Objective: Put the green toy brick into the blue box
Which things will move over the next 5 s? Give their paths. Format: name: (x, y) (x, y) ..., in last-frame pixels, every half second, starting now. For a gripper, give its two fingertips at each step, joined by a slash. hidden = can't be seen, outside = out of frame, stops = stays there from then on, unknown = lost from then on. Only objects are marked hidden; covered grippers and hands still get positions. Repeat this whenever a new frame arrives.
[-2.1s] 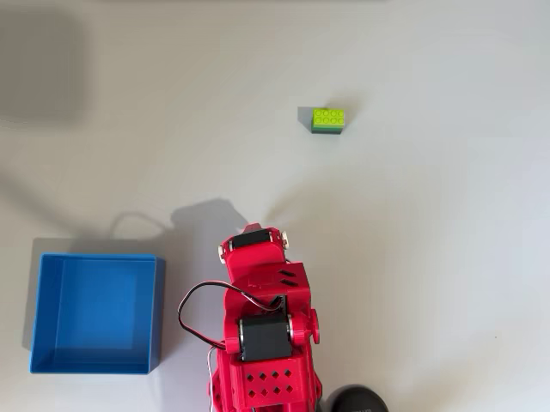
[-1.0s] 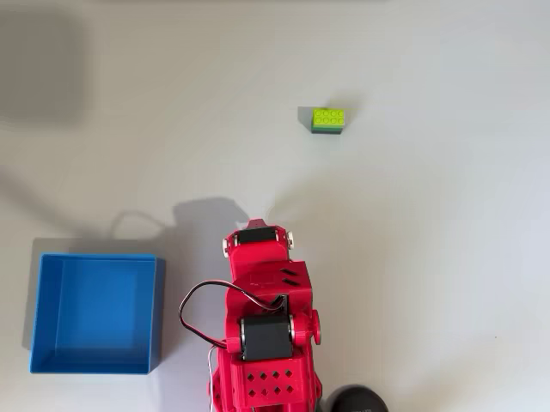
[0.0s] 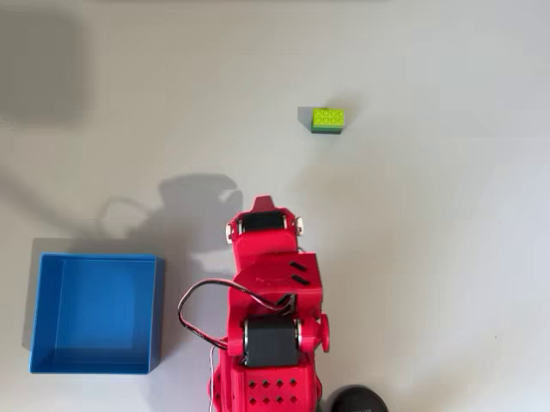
green toy brick: (327, 121) (327, 121) (327, 121) hidden hidden hidden hidden hidden hidden hidden (72, 300)
red robot gripper: (263, 197)/(265, 221) (301, 140)/(297, 185) (324, 113)/(317, 164) (329, 106)/(322, 154) (331, 106)/(324, 147) (331, 105)/(325, 140) (330, 107)/(325, 135) (309, 105)/(306, 130) (232, 114)/(236, 140) (112, 191)/(129, 213) (68, 278)/(93, 292)

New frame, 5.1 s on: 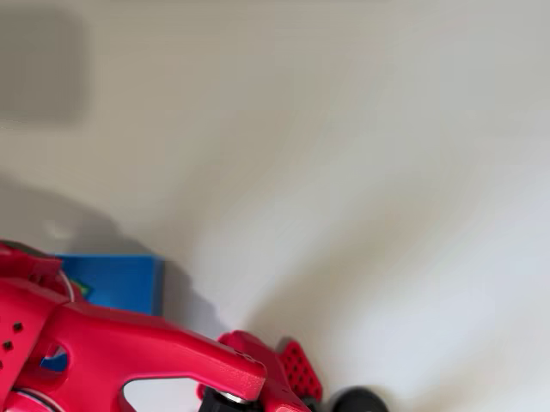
green toy brick: (72, 300) (71, 300) (93, 302) (115, 305) (124, 306) stops
red robot gripper: (59, 295)/(86, 308) (58, 294)/(85, 306) (56, 289)/(93, 308) (54, 285)/(100, 309) (37, 279)/(87, 306) (67, 203)/(104, 237) (163, 134)/(180, 172) (249, 166)/(253, 195) (253, 202)/(256, 224) (255, 203)/(257, 226) (257, 204)/(259, 227)

